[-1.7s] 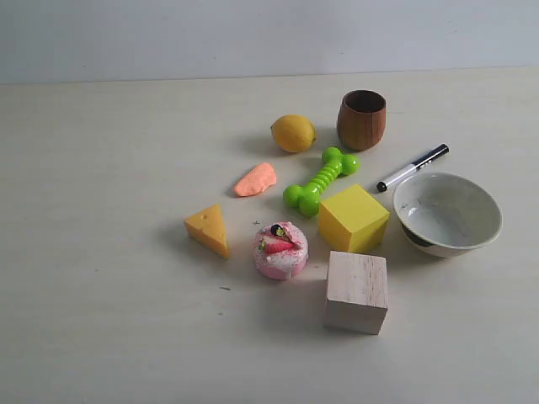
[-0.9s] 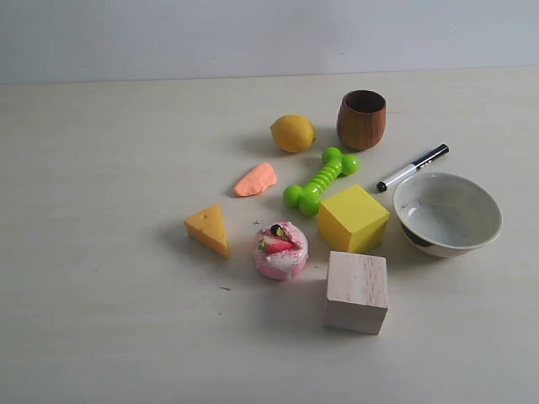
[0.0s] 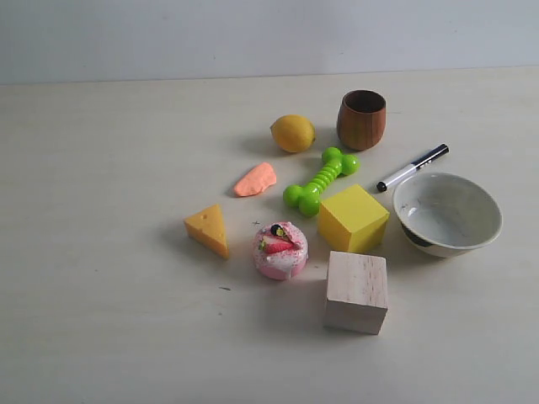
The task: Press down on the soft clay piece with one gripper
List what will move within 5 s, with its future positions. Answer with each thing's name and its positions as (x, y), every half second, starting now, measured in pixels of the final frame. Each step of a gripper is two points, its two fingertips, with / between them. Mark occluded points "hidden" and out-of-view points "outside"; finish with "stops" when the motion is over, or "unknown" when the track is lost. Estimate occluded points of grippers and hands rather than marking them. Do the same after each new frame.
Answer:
robot's left gripper: outside outside outside outside outside outside (193, 55)/(193, 55) (207, 77)/(208, 78) (210, 136)/(210, 136) (248, 119)/(249, 119) (268, 155)/(269, 155)

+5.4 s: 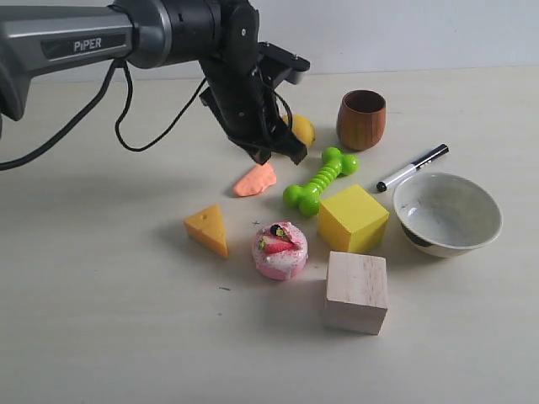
robot's left gripper: (266, 162)/(266, 163) (263, 167)/(264, 167) (254, 158)/(254, 158) (259, 163)/(259, 163) (261, 173)/(261, 173) (259, 187)/(259, 187) (255, 193)/(255, 193) (253, 195)/(254, 195) (252, 194)/(252, 195) (252, 189)/(252, 189) (253, 186)/(253, 186)

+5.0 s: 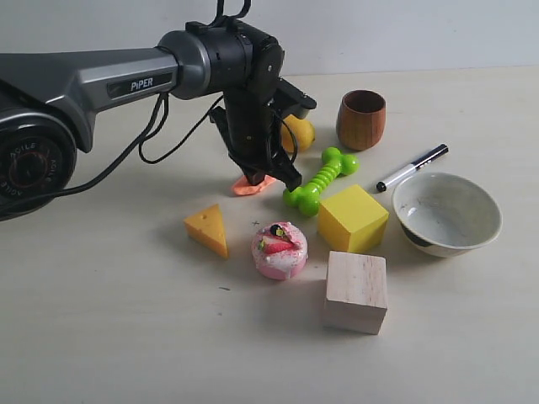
salmon-pink clay piece: (253, 182) (248, 182) (241, 181) (234, 180) stops
robot's left gripper: (253, 186)/(253, 186) (247, 182)/(248, 183) (236, 182)/(237, 183) (240, 176)/(248, 182) (247, 154)/(249, 156) (233, 148)/(234, 148) (163, 91)/(164, 91) outside outside outside outside

